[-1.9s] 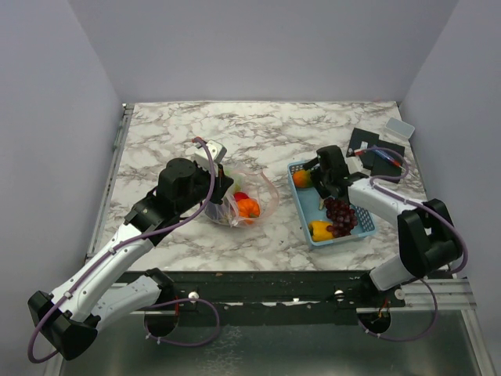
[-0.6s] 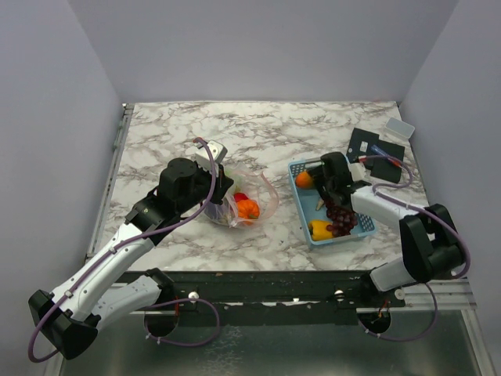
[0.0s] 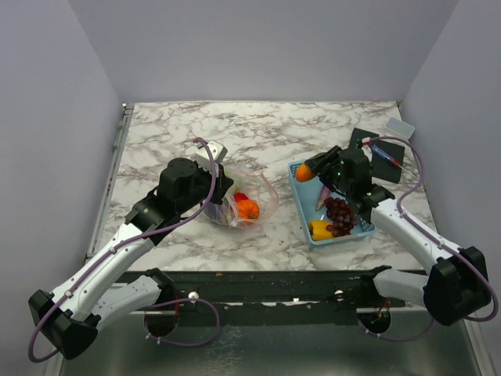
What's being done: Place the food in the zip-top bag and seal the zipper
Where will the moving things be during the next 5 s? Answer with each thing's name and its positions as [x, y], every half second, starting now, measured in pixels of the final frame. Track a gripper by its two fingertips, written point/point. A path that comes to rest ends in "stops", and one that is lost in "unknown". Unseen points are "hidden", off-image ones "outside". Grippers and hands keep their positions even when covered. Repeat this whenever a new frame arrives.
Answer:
green and orange mango: [309, 168] [301, 159] [276, 180] [259, 192] [254, 194] [249, 195] [255, 190] [256, 195] [252, 202] stops
small orange pumpkin: [247, 209] [247, 209] [247, 209] [247, 209] [247, 209] [247, 209] [243, 201] [242, 202] [239, 206] stops
robot's right gripper: [309, 163]/[319, 173] [297, 160]/[307, 161] [271, 179]/[280, 171] [253, 204]/[263, 194] [248, 206]/[258, 198] [244, 196]/[257, 190] [254, 189]/[272, 185] [255, 184]/[279, 180] [271, 179]/[293, 177] [274, 196]/[290, 197] [270, 196]/[270, 196]

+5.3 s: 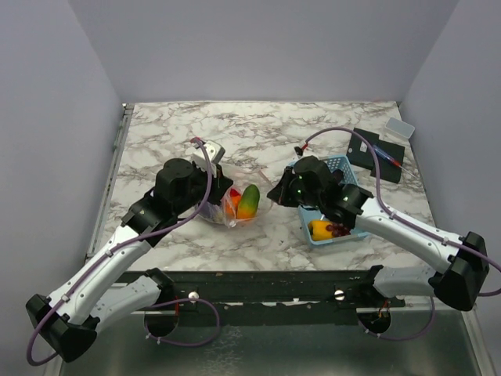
clear zip-top bag: [236, 196] [250, 195] [262, 194] [256, 194] [247, 190] [246, 194] [245, 191] [242, 189] stops
green and orange mango: [248, 202] [248, 202] [249, 202] [244, 203] [233, 204] [233, 207] [233, 203] [231, 200] stops
small orange pumpkin: [236, 206] [255, 206] [270, 204] [260, 191] [249, 185] [247, 193] [241, 185] [240, 183] stops
red round fruit: [233, 197] [259, 198] [282, 200] [273, 202] [256, 204] [260, 207] [262, 203] [258, 200] [255, 197] stops
robot's left gripper: [233, 181]/[233, 181] [226, 169]/[226, 169] [228, 186]/[228, 186] [232, 183]/[232, 183] [234, 178]/[234, 178] [232, 172]/[232, 172] [225, 177]/[225, 177] [222, 161]/[222, 161] [223, 165]/[223, 165] stops
robot's right gripper: [270, 194]/[270, 194] [275, 167]/[275, 167] [274, 168]/[274, 168] [273, 171]/[273, 171] [275, 175]/[275, 175] [273, 169]/[273, 169] [271, 173]/[271, 173] [266, 162]/[266, 162] [263, 162]/[271, 162] [285, 164]/[302, 164] [301, 193]/[321, 193]

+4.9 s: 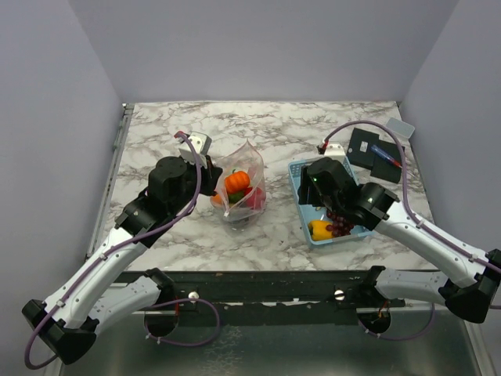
bunch of red grapes: [341, 216] [341, 216] [341, 216] [340, 217] [338, 215] [330, 196] [322, 175] [315, 154] [287, 150] [258, 147] [236, 148]
robot's right gripper: [300, 190]/[318, 190] [313, 200]/[338, 203] [327, 208]/[352, 214] [333, 215]/[348, 219] [340, 214]/[341, 214] [342, 194]/[343, 194] [339, 173]/[339, 173] [323, 149]/[323, 149] [303, 132]/[303, 132] [262, 135]/[262, 135] [242, 139]/[242, 139]

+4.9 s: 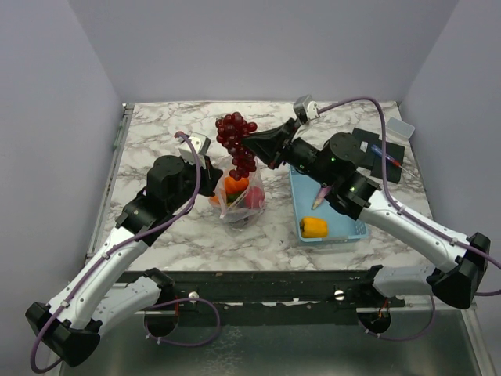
bunch of red grapes: [236, 144] [234, 157] [234, 170] [240, 182] [239, 191] [238, 194] stops
robot's right gripper: [243, 137]/[243, 137] [240, 153]/[240, 152] [240, 168]/[240, 168] [246, 182]/[246, 182] [245, 183]/[258, 172] [257, 164]/[274, 156] [286, 169]/[308, 166] [303, 200]/[330, 201] [307, 216]/[335, 220] [305, 222]/[332, 227] [304, 223]/[326, 227]

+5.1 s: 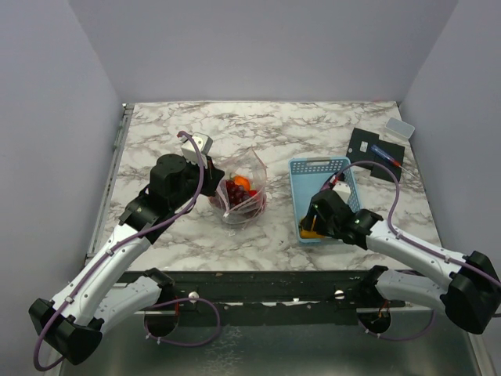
yellow bell pepper: [313, 227] [313, 214] [311, 188] [288, 167] [265, 169] [244, 173] stops
robot's right gripper: [307, 223]/[324, 227] [312, 207]/[332, 211] [308, 184]/[329, 183] [285, 164]/[303, 157] [250, 168]/[265, 155] [235, 174]/[252, 161] [237, 172]/[259, 159] [234, 167]/[261, 154] [251, 155]/[278, 148] [254, 166]/[276, 163] [262, 169]/[262, 169]

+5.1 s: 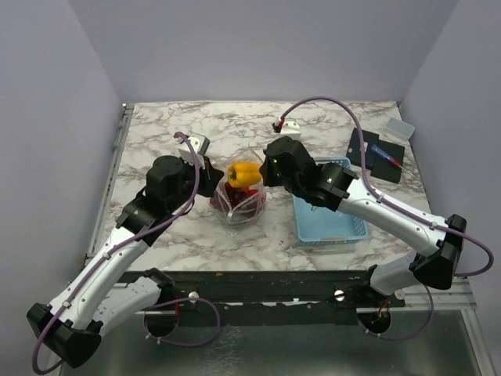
clear zip-top bag: [239, 190] [240, 184] [248, 193] [246, 185] [245, 184] [243, 187] stops
yellow bell pepper: [244, 174] [251, 175] [255, 181] [256, 178] [256, 179] [256, 180] stops
red round fruit: [254, 198] [254, 200] [265, 203] [262, 199] stops
robot's left gripper: [223, 172]/[223, 172] [221, 171]/[221, 171] [229, 184]/[229, 184] [230, 168]/[230, 168] [226, 172]/[226, 172] [227, 172]/[227, 172] [225, 173]/[225, 173] [224, 176]/[224, 176] stops
robot's right gripper: [262, 169]/[262, 169] [264, 163]/[264, 163] [265, 172]/[265, 172] [265, 165]/[265, 165] [264, 167]/[265, 166] [268, 157]/[284, 155] [291, 163]/[314, 163] [310, 176]/[334, 180] [316, 179]/[342, 188] [319, 182]/[341, 192] [324, 179]/[340, 188]

